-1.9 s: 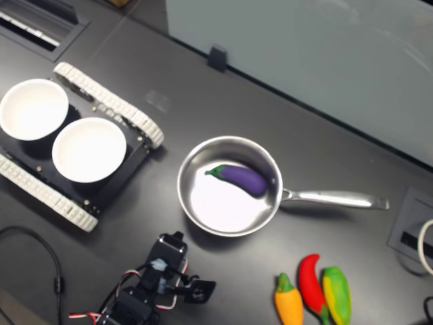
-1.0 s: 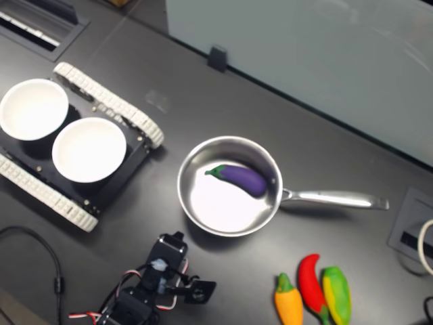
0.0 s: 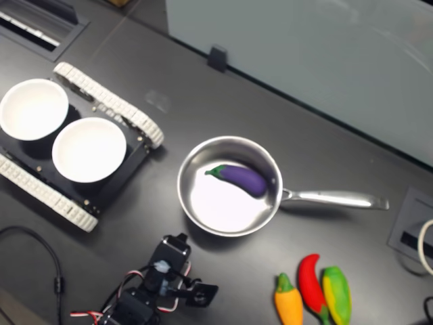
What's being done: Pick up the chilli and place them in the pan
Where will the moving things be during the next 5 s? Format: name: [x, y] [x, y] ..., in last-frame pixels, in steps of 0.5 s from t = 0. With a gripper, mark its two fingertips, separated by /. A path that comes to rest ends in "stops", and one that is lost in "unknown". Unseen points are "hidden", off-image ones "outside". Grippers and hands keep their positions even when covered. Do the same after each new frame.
black robot gripper: [184, 235]/[181, 239] [182, 236]/[180, 240] [180, 237]/[178, 240] [179, 236]/[177, 240] [177, 235]/[175, 239] [181, 235]/[179, 238] [195, 236]/[193, 240] [222, 243]/[219, 245] [261, 253]/[258, 256] [301, 264]/[297, 267] [337, 273]/[333, 275]

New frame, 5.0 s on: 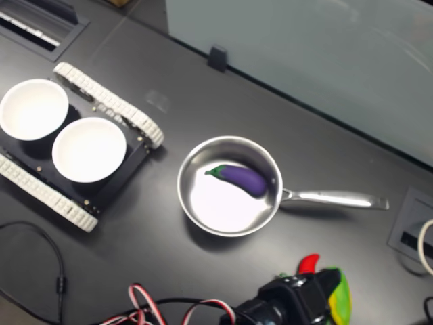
black robot gripper: [339, 273]/[335, 276] [359, 274]/[342, 281] [359, 275]/[321, 289] [349, 277]/[307, 294] [339, 279]/[296, 297] [335, 284]/[292, 300] [336, 289]/[293, 304] [336, 293]/[294, 306] [336, 295]/[294, 307] [335, 295]/[294, 307] [330, 296]/[291, 308]

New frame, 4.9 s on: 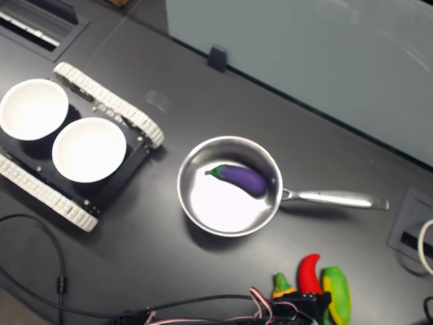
black robot gripper: [329, 296]/[291, 307] [332, 297]/[293, 308] [334, 299]/[296, 309] [338, 304]/[300, 312] [335, 297]/[298, 307] [333, 293]/[297, 303] [333, 293]/[297, 303] [331, 293]/[298, 303] [330, 292]/[298, 302] stops

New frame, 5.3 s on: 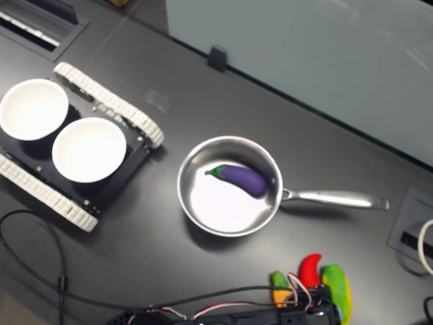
red chilli pepper: [313, 288] [313, 289] [312, 289] [296, 288] [307, 292] [318, 289] [318, 274] [314, 250] [295, 222] [263, 200] [237, 182]
orange toy carrot: [286, 302] [287, 303] [284, 305] [276, 306] [284, 302] stops
black robot gripper: [326, 290]/[298, 299] [325, 290]/[302, 297] [320, 290]/[301, 296] [305, 287]/[286, 293] [314, 294]/[296, 299] [324, 297]/[306, 302] [325, 281]/[307, 287] [318, 258]/[303, 265] [299, 230]/[288, 238] [268, 206]/[258, 215] [242, 187]/[233, 197]

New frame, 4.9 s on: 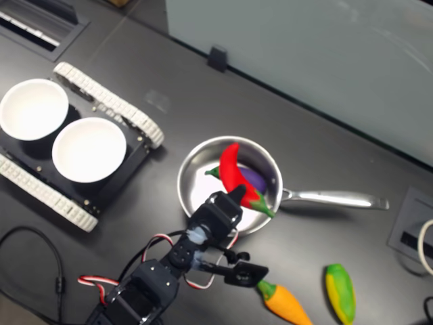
red chilli pepper: [238, 181] [232, 182] [227, 182] [223, 186] [231, 200] stops
black robot gripper: [244, 188]/[234, 197] [237, 187]/[228, 196] [230, 186]/[222, 196] [228, 186]/[219, 197] [232, 177]/[215, 201] [239, 167]/[214, 201] [236, 165]/[212, 200] [214, 173]/[196, 203] [190, 195]/[179, 216] [175, 212]/[168, 225] [172, 222]/[168, 229]

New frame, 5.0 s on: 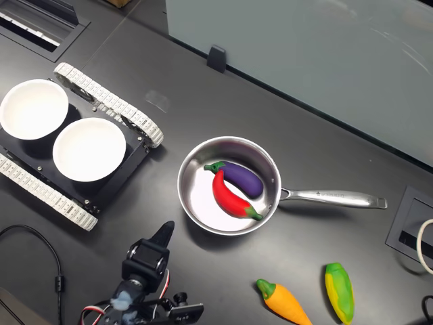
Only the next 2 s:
black robot gripper: [172, 222]/[168, 229] [182, 232]/[179, 237] [185, 235]/[183, 239] stops

